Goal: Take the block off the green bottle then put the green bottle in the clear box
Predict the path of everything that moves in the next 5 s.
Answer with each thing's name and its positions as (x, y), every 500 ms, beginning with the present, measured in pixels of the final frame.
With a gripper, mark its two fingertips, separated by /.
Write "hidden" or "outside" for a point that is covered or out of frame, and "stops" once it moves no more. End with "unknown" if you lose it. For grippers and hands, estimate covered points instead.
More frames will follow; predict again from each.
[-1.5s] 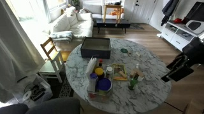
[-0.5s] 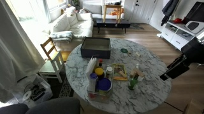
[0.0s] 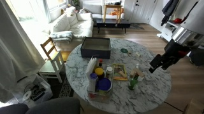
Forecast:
gripper: (162, 69)/(151, 72) (156, 71)/(142, 69) (153, 72)/(139, 69) (155, 74)/(140, 69) (151, 76)/(137, 68) (148, 76)/(135, 68) (147, 76)/(135, 68) (146, 76)/(135, 68) (146, 76)/(135, 68) (146, 77)/(134, 68) (144, 77)/(133, 69)

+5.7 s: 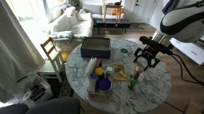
wooden block: (140, 66) (141, 62) (139, 64) (135, 68) (135, 70) (134, 71) stops
gripper: (144, 71)/(135, 63) (146, 67)/(137, 60) (144, 69)/(135, 63) (140, 71)/(131, 67) (140, 73)/(131, 70) (139, 73)/(130, 70) (138, 74)/(129, 70) (137, 74)/(129, 71) (138, 72)/(128, 68) (140, 72)/(131, 69) (142, 75)/(133, 72)

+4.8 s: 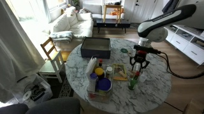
green bottle with red cap: (133, 82) (133, 82) (133, 82) (133, 82) (133, 81) (131, 77) (123, 70) (116, 65) (110, 64) (110, 68) (110, 72)
gripper: (139, 73)/(133, 71) (145, 76)/(133, 73) (141, 77)/(133, 74) (141, 78)/(134, 75) (139, 77)/(135, 76) (140, 73)/(135, 71) (131, 65)/(125, 63) (122, 57)/(117, 55) (115, 58)/(111, 56) (115, 62)/(111, 59) (114, 67)/(110, 65)

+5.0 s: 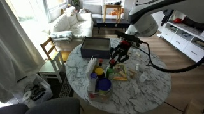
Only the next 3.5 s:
green bottle with red cap: (110, 72) (109, 75) (108, 76) (108, 76) stops
gripper: (114, 67)/(110, 65) (113, 71)/(109, 69) (111, 73)/(108, 70) (111, 72)/(107, 70) (116, 70)/(106, 64) (120, 62)/(109, 55) (130, 57)/(118, 51) (134, 51)/(123, 45)

